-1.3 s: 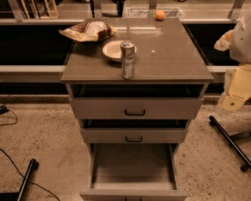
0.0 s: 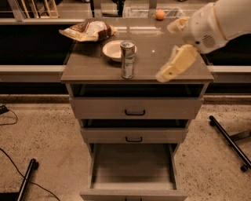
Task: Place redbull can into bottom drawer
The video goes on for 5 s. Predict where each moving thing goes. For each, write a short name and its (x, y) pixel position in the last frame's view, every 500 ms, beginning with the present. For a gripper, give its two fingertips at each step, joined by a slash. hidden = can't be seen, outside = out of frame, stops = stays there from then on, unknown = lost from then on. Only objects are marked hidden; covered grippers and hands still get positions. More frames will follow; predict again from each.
silver redbull can: (127, 60) (127, 60) (127, 60) (127, 60) (127, 60) (127, 60) (131, 61) (137, 62) (154, 78) (154, 83) (157, 99)
robot gripper: (158, 78)/(169, 28) (142, 74)/(158, 26) (134, 73)/(153, 28) (129, 73)/(149, 32) (124, 69)/(142, 39) (119, 65)/(135, 46) (122, 65)/(136, 49) (129, 66)/(142, 51) (146, 82)/(158, 66) (146, 87)/(159, 72) (150, 103)/(161, 89)

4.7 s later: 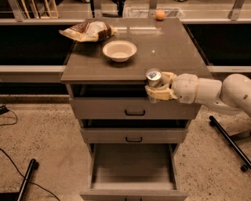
silver redbull can: (154, 85) (158, 106) (163, 117) (166, 124) (167, 132) (169, 140) (162, 151) (152, 161) (145, 167) (147, 170) (148, 172)
robot gripper: (146, 89)/(159, 75) (152, 110)/(162, 96) (157, 121)/(166, 107) (161, 128)/(170, 114) (163, 136)/(171, 123) (165, 145)/(171, 132) (158, 155)/(165, 143) (148, 164)/(155, 153) (141, 171)/(147, 160) (143, 174)/(149, 162) (144, 176)/(150, 164)

